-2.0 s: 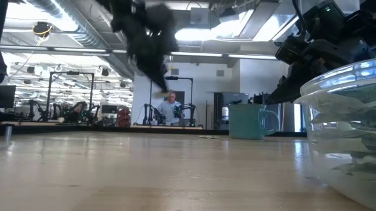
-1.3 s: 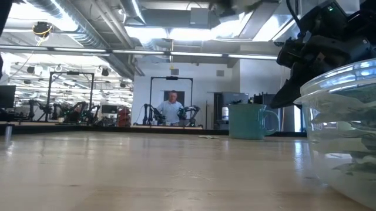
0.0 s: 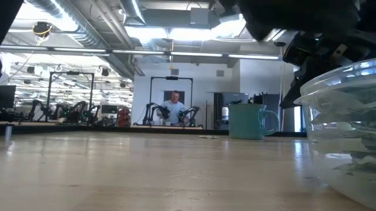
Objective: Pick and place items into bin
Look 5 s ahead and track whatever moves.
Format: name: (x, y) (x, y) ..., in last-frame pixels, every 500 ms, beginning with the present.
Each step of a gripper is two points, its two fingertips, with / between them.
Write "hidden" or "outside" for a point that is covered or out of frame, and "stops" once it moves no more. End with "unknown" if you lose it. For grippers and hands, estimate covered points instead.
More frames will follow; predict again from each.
pale green tea packet: (209, 137) (209, 137) (209, 137) (209, 137) (209, 137) (209, 137) (210, 137) (212, 136) (222, 92) (291, 52) (346, 55)
robot's left gripper: (345, 34)/(349, 19) (225, 19)/(220, 12) (176, 30)/(173, 25) (137, 53)/(135, 51) (133, 56)/(132, 54) (132, 61)/(131, 60) stops
robot's right gripper: (282, 103)/(278, 108) (279, 99)/(275, 104) (270, 83)/(265, 87) (232, 70)/(230, 71) (210, 112)/(210, 112) (210, 131)/(210, 130) (212, 140)/(212, 140) (213, 137)/(213, 137) (220, 93)/(220, 93) (290, 54)/(290, 54) outside

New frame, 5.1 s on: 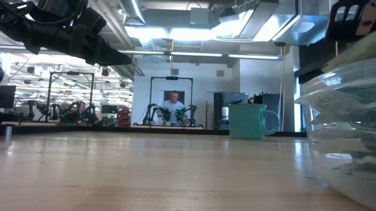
pale green tea packet: (357, 56) (358, 67) (356, 88) stops
robot's left gripper: (132, 61)/(131, 60) (132, 62)/(130, 61) (132, 62)/(130, 61) (124, 46)/(123, 45) (112, 34)/(110, 32) (102, 27)/(100, 24) (104, 42)/(103, 39) (104, 49)/(102, 46) (105, 54)/(104, 52) (103, 62)/(104, 61) (103, 62)/(104, 61)
robot's right gripper: outside outside outside outside/(288, 9) outside (279, 37)/(276, 42) (284, 54)/(281, 58) (293, 51)/(290, 54) (288, 61)/(288, 63) (288, 69)/(289, 70) (288, 70)/(289, 72)

